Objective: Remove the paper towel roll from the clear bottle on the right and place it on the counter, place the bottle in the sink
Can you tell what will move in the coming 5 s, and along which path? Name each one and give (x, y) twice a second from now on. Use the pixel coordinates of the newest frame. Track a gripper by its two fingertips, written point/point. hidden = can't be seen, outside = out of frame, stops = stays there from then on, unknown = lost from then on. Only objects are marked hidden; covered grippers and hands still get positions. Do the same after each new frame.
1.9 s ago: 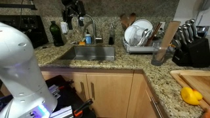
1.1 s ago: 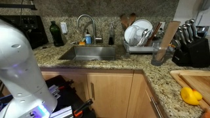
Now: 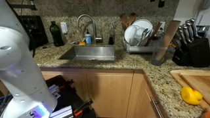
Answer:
cardboard paper towel roll: (167, 41) (167, 41) (167, 41) (167, 41) (167, 41) (167, 41) (167, 41) (166, 41) (166, 39) (171, 34) (187, 23)
gripper: (161, 6)/(152, 1) (183, 13)/(174, 7) (188, 31)/(183, 22) (182, 29)/(178, 20) (179, 26)/(176, 16) (178, 27)/(176, 16) (173, 29)/(172, 17) (174, 31)/(173, 20) (172, 34)/(172, 27) (173, 30)/(174, 28) (178, 10)/(178, 9)

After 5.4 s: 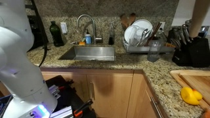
cardboard paper towel roll: (199, 14) hidden hidden hidden (199, 75) (183, 69) (170, 66) (168, 65) stops
gripper: outside outside outside outside outside outside (186, 32)/(187, 18) (176, 37)/(179, 23) (171, 48)/(173, 36) (161, 51)/(160, 42) (158, 56)/(156, 46)

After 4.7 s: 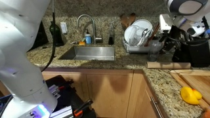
clear plastic bottle: (155, 50) (155, 50) (155, 50) (155, 50) (155, 51) (155, 51) (158, 51) (157, 49) (145, 48) (122, 54) (101, 57)
gripper: (160, 52)/(159, 42) (157, 58)/(155, 49) (160, 52)/(157, 43) (160, 51)/(157, 42) (161, 52)/(157, 44) (161, 55)/(160, 49) (163, 54)/(162, 52) (159, 54)/(159, 52) (156, 47)/(157, 46) (127, 51)/(128, 51) (102, 55)/(102, 54)

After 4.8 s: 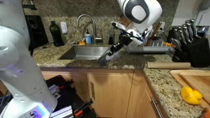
clear plastic bottle: (109, 57) (91, 57) (95, 53) (97, 54) (97, 56) (92, 58) (88, 59) (86, 58) (88, 58) (93, 57) (94, 56)
gripper: (109, 55)/(109, 55) (94, 56)/(94, 55) (97, 53)/(97, 52) (107, 52)/(106, 50) (96, 62)/(96, 61) (96, 62)/(95, 61) (91, 63)/(89, 62) (90, 61)/(89, 60) (91, 59)/(89, 58) (98, 57)/(97, 57) (102, 55)/(100, 55)

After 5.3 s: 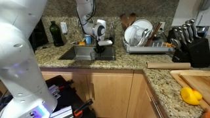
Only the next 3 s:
clear plastic bottle: (94, 56) (94, 56) (92, 56) (91, 56) (92, 60) hidden hidden
gripper: (99, 56)/(98, 56) (99, 56)/(98, 56) (99, 56)/(95, 57) (90, 51)/(82, 48) (83, 41)/(74, 37) (81, 34)/(72, 31) (81, 25)/(71, 25)

